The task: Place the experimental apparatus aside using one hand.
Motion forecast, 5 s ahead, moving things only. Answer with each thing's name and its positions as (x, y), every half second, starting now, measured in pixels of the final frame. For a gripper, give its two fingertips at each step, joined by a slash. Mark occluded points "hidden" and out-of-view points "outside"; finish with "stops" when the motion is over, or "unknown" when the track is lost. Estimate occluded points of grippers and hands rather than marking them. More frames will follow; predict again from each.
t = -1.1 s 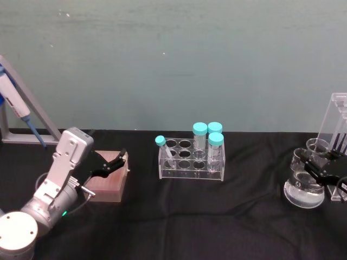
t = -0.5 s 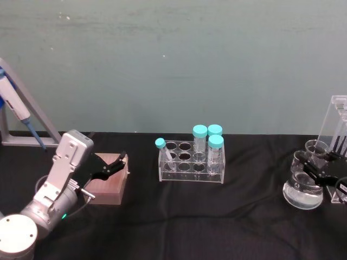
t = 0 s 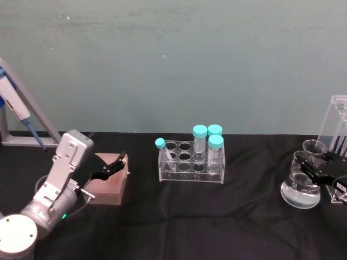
robot's right gripper: (301, 155)/(314, 150) (299, 156)/(312, 150) (299, 156)/(312, 150) (298, 157)/(312, 151) (293, 159)/(318, 148) (292, 160)/(320, 148) (292, 156)/(319, 143) (294, 153)/(322, 140) (295, 148)/(324, 135) (295, 146)/(323, 131) (293, 150)/(321, 132)

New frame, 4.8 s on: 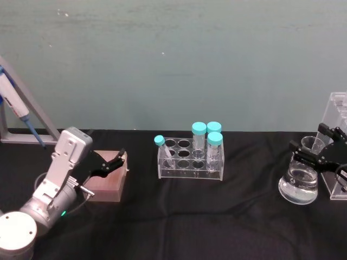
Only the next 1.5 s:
robot's right gripper: (293, 146)/(322, 129) (298, 161)/(326, 143) (305, 185)/(332, 168) (306, 191)/(333, 175)

